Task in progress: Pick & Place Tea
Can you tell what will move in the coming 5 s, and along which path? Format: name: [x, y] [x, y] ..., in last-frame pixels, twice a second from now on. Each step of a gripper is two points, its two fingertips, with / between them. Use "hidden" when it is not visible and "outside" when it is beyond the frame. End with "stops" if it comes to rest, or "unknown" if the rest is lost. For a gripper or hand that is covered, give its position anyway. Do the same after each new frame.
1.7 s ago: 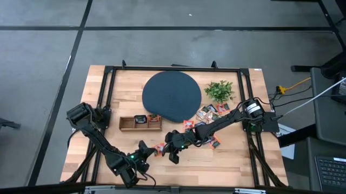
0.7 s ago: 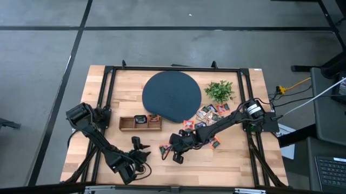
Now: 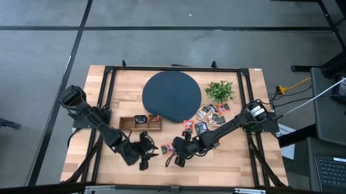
orange tea packet: [168, 148] [167, 139] [167, 134] [165, 132] [163, 130] [163, 131] [160, 131] [154, 123] [154, 120] stops
robot's left gripper: [159, 149]/[159, 154] [157, 137]/[157, 141] [160, 130]/[161, 134] [159, 128]/[161, 134] [160, 130]/[160, 133] [160, 133]/[160, 133] [158, 134]/[158, 134] [151, 125]/[151, 125] [150, 120]/[150, 120] stops
robot's right gripper: [174, 150]/[174, 150] [174, 142]/[174, 142] [171, 137]/[171, 137] [168, 135]/[168, 135] [167, 133]/[167, 133] [166, 133]/[168, 130] [168, 136]/[170, 132] [182, 133]/[184, 129] [195, 126]/[197, 122] stops

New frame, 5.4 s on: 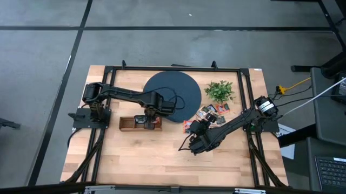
orange tea packet: [189, 127] hidden hidden hidden hidden [175, 139] stops
robot's left gripper: [151, 115]/[150, 118] [152, 119]/[152, 122] [165, 143]/[164, 146] [168, 143]/[167, 146] [169, 138]/[170, 141] [170, 141]/[170, 144] [171, 142]/[171, 144] stops
robot's right gripper: [197, 124]/[199, 121] [192, 127]/[194, 123] [190, 126]/[193, 123] [189, 128]/[192, 126] [177, 140]/[179, 137] [181, 142]/[183, 140] [183, 143]/[184, 142] [184, 144]/[185, 142] [187, 141]/[188, 139] [185, 141]/[186, 139] [183, 143]/[184, 140]

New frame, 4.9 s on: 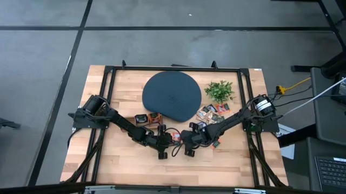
orange tea packet: [176, 137] [175, 136] [175, 135] [174, 135] [173, 137] [172, 139] [171, 142] stops
robot's left gripper: [173, 143]/[173, 143] [173, 143]/[173, 143] [174, 141]/[174, 141] [173, 141]/[173, 141] [174, 142]/[174, 143] [171, 143]/[171, 143] [170, 139]/[170, 139] [166, 142]/[166, 142] [165, 142]/[165, 142] [167, 140]/[167, 140] [168, 140]/[168, 140]
robot's right gripper: [183, 143]/[184, 141] [181, 144]/[182, 136] [178, 143]/[180, 135] [177, 141]/[179, 134] [178, 139]/[179, 135] [179, 138]/[179, 138] [175, 142]/[175, 142] [173, 143]/[174, 141] [176, 143]/[178, 139] [174, 142]/[176, 138] [172, 139]/[174, 137]

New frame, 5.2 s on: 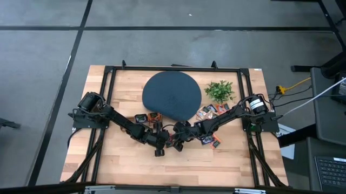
orange tea packet: [171, 142] [171, 142] [170, 142] [169, 142] [168, 142] [168, 140] [167, 129] [165, 120] [165, 116] [164, 116] [165, 122]
robot's left gripper: [168, 140]/[168, 140] [168, 140]/[168, 141] [165, 135]/[165, 140] [165, 137]/[166, 143] [165, 140]/[165, 141] [169, 141]/[169, 141] [164, 127]/[164, 127] [163, 119]/[163, 119] [162, 115]/[162, 116] [162, 116]/[162, 116] [163, 123]/[164, 125]
robot's right gripper: [172, 138]/[172, 137] [173, 138]/[173, 138] [172, 137]/[172, 137] [169, 137]/[169, 137] [170, 140]/[170, 139] [176, 140]/[177, 138] [172, 138]/[173, 136] [163, 131]/[165, 126] [163, 121]/[166, 115] [164, 118]/[164, 118] [166, 125]/[166, 125]

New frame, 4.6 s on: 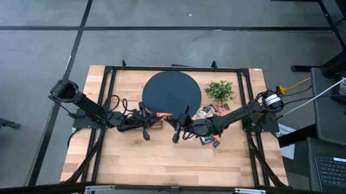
orange tea packet: [164, 116] [165, 124] [170, 136] [170, 136] [170, 136] [169, 133] [166, 127] [164, 121] [163, 120] [164, 121] [167, 130]
robot's left gripper: [162, 116]/[162, 117] [163, 125]/[163, 127] [164, 132]/[164, 137] [166, 132]/[165, 137] [168, 133]/[167, 136] [167, 136]/[167, 136] [164, 128]/[164, 128] [159, 121]/[159, 121] [159, 121]/[159, 121] [160, 121]/[160, 122] [162, 126]/[160, 129]
robot's right gripper: [164, 118]/[165, 118] [166, 128]/[166, 128] [170, 138]/[170, 138] [170, 138]/[170, 138] [170, 138]/[170, 138] [170, 139]/[170, 138] [170, 140]/[171, 136] [163, 130]/[164, 124] [162, 127]/[163, 124] [163, 126]/[163, 126] [169, 134]/[169, 134]

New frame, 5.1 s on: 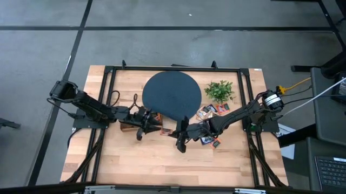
orange tea packet: [168, 133] [168, 132] [167, 130] [162, 126] [154, 119] stops
robot's left gripper: [163, 125]/[161, 129] [167, 126]/[166, 130] [166, 128]/[166, 128] [161, 124]/[161, 124] [152, 117]/[152, 117] [154, 114]/[154, 115] [154, 115]/[155, 117] [155, 114]/[156, 118] [161, 125]/[161, 128] [161, 129]/[161, 131] [160, 130]/[160, 132]
robot's right gripper: [169, 135]/[169, 135] [169, 134]/[169, 134] [169, 134]/[169, 134] [176, 133]/[177, 131] [176, 129]/[178, 125] [176, 129]/[178, 125] [176, 129]/[177, 125] [177, 129]/[178, 126] [192, 130]/[193, 129] [203, 127]/[203, 127] [189, 136]/[190, 135]

